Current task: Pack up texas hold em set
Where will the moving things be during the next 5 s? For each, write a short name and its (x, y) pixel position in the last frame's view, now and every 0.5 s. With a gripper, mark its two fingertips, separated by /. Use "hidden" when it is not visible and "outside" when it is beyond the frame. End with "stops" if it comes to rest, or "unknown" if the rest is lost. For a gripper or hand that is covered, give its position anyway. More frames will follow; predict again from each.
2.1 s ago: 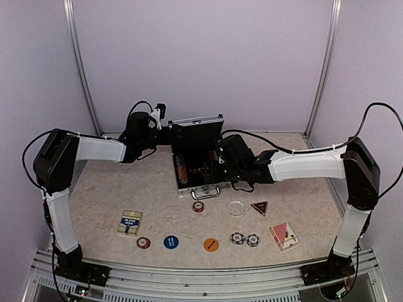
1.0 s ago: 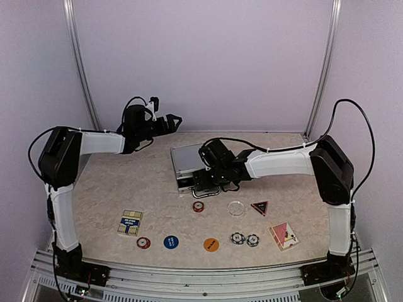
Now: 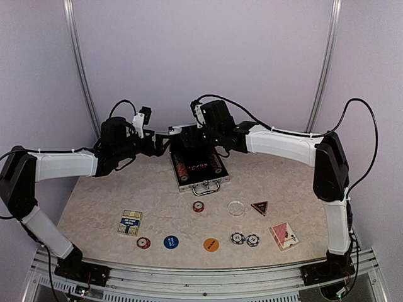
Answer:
aluminum poker case: (198, 160) (197, 156) (196, 152) (196, 150) (196, 149) (196, 149) (195, 148) (196, 149) (196, 150) stops
robot's left gripper: (154, 133)/(172, 138) (153, 129)/(172, 134) (155, 115)/(176, 118) (162, 111)/(182, 112) (164, 113)/(183, 112) (164, 112)/(183, 109) (165, 112)/(183, 109) (167, 119)/(186, 116) (168, 119)/(187, 117) (169, 123)/(188, 121) (169, 126)/(188, 126)
robot's right gripper: (182, 135)/(201, 131) (185, 129)/(203, 124) (187, 126)/(204, 122) (196, 161)/(213, 155) (195, 177)/(212, 168) stops

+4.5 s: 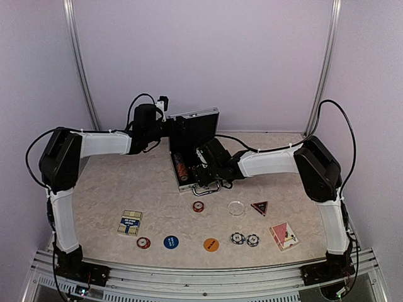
robot's left gripper: (169, 123)/(188, 122) (169, 127)/(188, 126) (169, 130)/(189, 130) (168, 127)/(190, 131) (154, 112)/(177, 118) (152, 110)/(175, 115) (159, 115)/(182, 121) (161, 117)/(184, 122) (154, 107)/(179, 108) (136, 121)/(161, 122) (123, 134)/(148, 135)
robot's right gripper: (196, 178)/(212, 169) (196, 178)/(213, 169) (196, 179)/(212, 170) (195, 180)/(211, 171) (192, 180)/(208, 172) (192, 181)/(207, 172) (192, 181)/(207, 172) (192, 180)/(208, 172) (191, 167)/(208, 159) (192, 171)/(210, 159) (197, 194)/(213, 180)

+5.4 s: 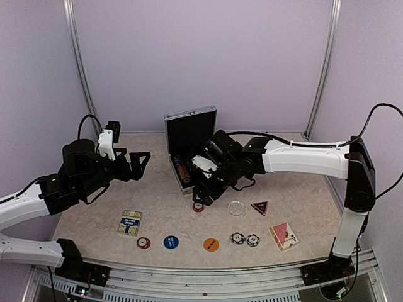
red poker chip: (198, 206) hidden hidden hidden hidden hidden hidden hidden hidden (205, 175) (205, 176)
robot's left gripper: (125, 150)/(149, 154) (124, 154)/(148, 160) (123, 156)/(147, 162) (122, 155)/(146, 161) (122, 155)/(145, 160) (122, 156)/(145, 160) (125, 158)/(147, 162) (128, 160)/(150, 163) (138, 165)/(158, 166) (161, 175)/(177, 173) (186, 168)/(201, 166)
robot's right gripper: (194, 201)/(209, 187) (193, 211)/(206, 198) (192, 214)/(205, 201) (194, 215)/(205, 203) (196, 212)/(204, 204) (197, 211)/(203, 204) (196, 210)/(202, 203) (198, 210)/(204, 203) (201, 202)/(207, 194) (203, 185)/(210, 176) (201, 183)/(207, 174)

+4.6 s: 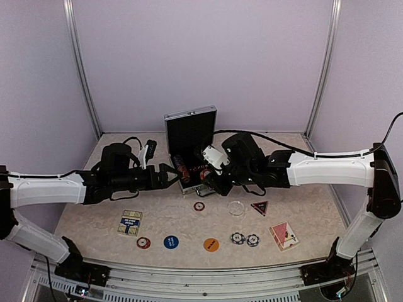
red poker chip: (205, 175) (205, 176) (205, 174) (205, 174) (204, 176) (202, 171) (200, 166) (194, 165) (188, 164) (183, 163) hidden
robot's left gripper: (166, 177)/(182, 174) (189, 170)/(203, 168) (194, 173)/(207, 171) (199, 172)/(209, 171) (203, 175)/(208, 175) (205, 175)/(207, 175) (197, 162)/(200, 162) (176, 156)/(179, 158) (181, 154)/(183, 156) (183, 164)/(184, 166) (188, 174)/(189, 177)
robot's right gripper: (203, 182)/(209, 173) (201, 184)/(207, 175) (202, 181)/(208, 172) (202, 181)/(209, 172) (201, 184)/(208, 175) (202, 184)/(208, 175) (199, 187)/(216, 164) (220, 187)/(240, 166) (233, 193)/(253, 174) (236, 195)/(257, 177) (236, 196)/(256, 178)

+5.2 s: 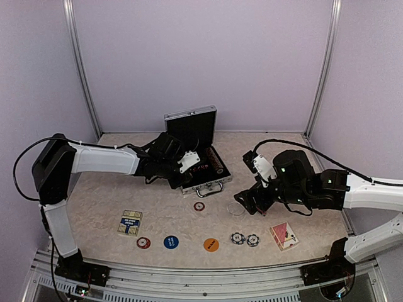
robot's left gripper: (188, 175)/(190, 178) (188, 178)/(189, 180) (187, 174)/(191, 181) (184, 169)/(190, 179) (180, 165)/(189, 183) (180, 158)/(191, 179) (178, 161)/(189, 183) (179, 160)/(188, 183) (177, 155)/(189, 176) (174, 145)/(191, 165) (148, 145)/(173, 155)
robot's right gripper: (235, 196)/(256, 179) (235, 196)/(256, 179) (235, 196)/(256, 179) (235, 196)/(255, 179) (234, 196)/(255, 179) (233, 195)/(254, 179) (233, 195)/(253, 178) (229, 196)/(249, 179) (213, 203)/(233, 188) (201, 208)/(219, 196) (192, 215)/(209, 204)

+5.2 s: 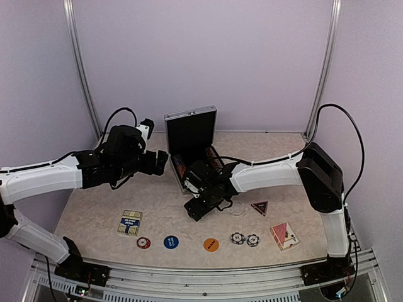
robot's left gripper: (141, 150)/(167, 157) (132, 146)/(158, 150) (128, 152)/(153, 155) (134, 159)/(160, 161) (136, 163)/(161, 165) (133, 165)/(158, 167) (133, 166)/(158, 168) (132, 166)/(157, 167) (134, 168)/(158, 169) (136, 172)/(160, 173) (139, 173)/(163, 174)
robot's right gripper: (190, 215)/(206, 203) (191, 215)/(205, 204) (195, 210)/(203, 203) (197, 209)/(204, 202) (190, 203)/(201, 193) (194, 213)/(205, 202) (194, 212)/(203, 202) (195, 211)/(202, 204) (196, 209)/(202, 203) (192, 194)/(200, 187) (187, 183)/(195, 177)

